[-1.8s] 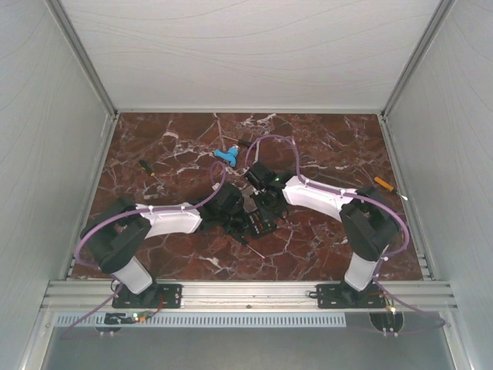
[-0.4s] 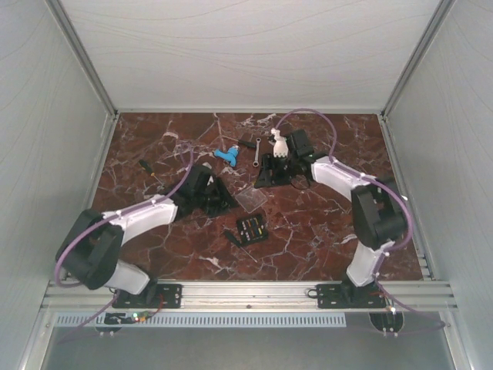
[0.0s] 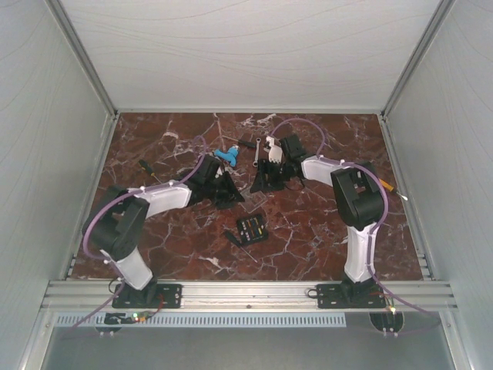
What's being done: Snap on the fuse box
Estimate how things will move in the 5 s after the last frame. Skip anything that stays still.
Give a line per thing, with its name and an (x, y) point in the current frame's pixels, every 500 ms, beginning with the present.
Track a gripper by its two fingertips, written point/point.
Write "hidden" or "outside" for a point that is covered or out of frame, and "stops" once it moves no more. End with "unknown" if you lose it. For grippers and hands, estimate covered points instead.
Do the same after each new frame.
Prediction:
clear plastic fuse box cover: (252, 199) (250, 197) (250, 200) (253, 217) (252, 224) (251, 230) stops
robot's left gripper: (236, 204)/(243, 200) (240, 207)/(246, 204) (233, 200)/(241, 195) (225, 225)/(237, 220) (229, 237)/(241, 231) (234, 235)/(242, 231) (239, 228)/(246, 225) (237, 230)/(245, 226) stops
robot's right gripper: (251, 191)/(260, 192) (255, 192)/(257, 193) (257, 193)/(258, 193) (257, 218)/(258, 218) (257, 222)/(258, 223) (260, 224)/(261, 225) (259, 226)/(261, 226) (259, 226)/(261, 227) (259, 226)/(261, 227) (256, 228)/(260, 229) (255, 228)/(257, 229)

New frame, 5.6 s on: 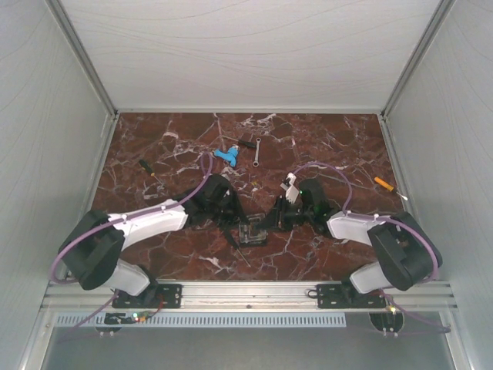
robot's left gripper: (240, 226)/(249, 223) (239, 229)/(248, 225) (238, 228)/(251, 224) (235, 236)/(248, 231) (241, 242)/(253, 237) (237, 242)/(247, 238) (240, 240)/(249, 238) (240, 240)/(248, 238) (242, 241)/(247, 240) (242, 243)/(247, 241) (240, 237)/(254, 233)
robot's right gripper: (257, 228)/(258, 229) (256, 232)/(259, 234) (258, 231)/(265, 233) (259, 234)/(268, 235) (256, 234)/(265, 235) (262, 232)/(272, 232) (262, 234)/(272, 235) (263, 237)/(270, 237) (264, 239)/(268, 239) (264, 239)/(267, 239) (256, 215)/(263, 214)

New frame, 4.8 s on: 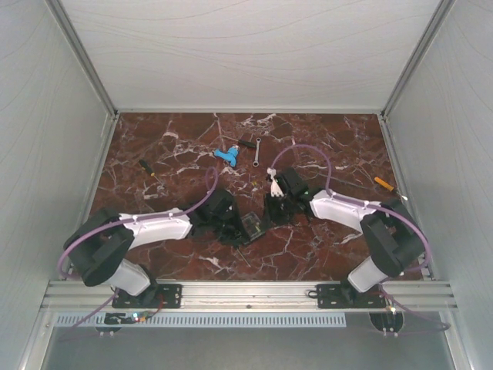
black fuse box base: (251, 228) (246, 226) (246, 226) (244, 217) (248, 214) (263, 210) (258, 208) (258, 207) (258, 207) (254, 212) (249, 218)
clear plastic fuse box cover: (251, 227) (246, 225) (246, 225) (244, 216) (248, 213) (263, 208) (258, 206) (258, 206) (258, 206) (254, 211) (248, 217)
robot's left gripper: (242, 242)/(250, 239) (227, 222)/(244, 216) (226, 225)/(243, 219) (235, 226)/(250, 219) (235, 230)/(250, 221) (254, 226)/(271, 219) (231, 208)/(244, 204) (241, 209)/(249, 208) (243, 210)/(248, 208) (241, 215)/(245, 214) (214, 218)/(231, 211)
robot's right gripper: (260, 228)/(264, 227) (261, 227)/(270, 226) (253, 227)/(264, 229) (236, 198)/(248, 200) (262, 210)/(276, 213) (267, 215)/(281, 217) (262, 215)/(272, 219) (260, 217)/(267, 220) (260, 217)/(266, 220) (258, 219)/(266, 220) (277, 200)/(296, 200)

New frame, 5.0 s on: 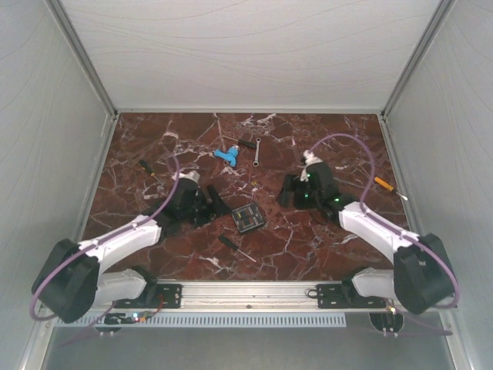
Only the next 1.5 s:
robot's left gripper: (213, 218)/(230, 210) (144, 198)/(164, 180) (139, 194)/(163, 184) (148, 175)/(173, 172)
robot's right gripper: (278, 199)/(297, 199) (330, 183)/(356, 191) (328, 182)/(354, 186) (321, 178)/(346, 179)

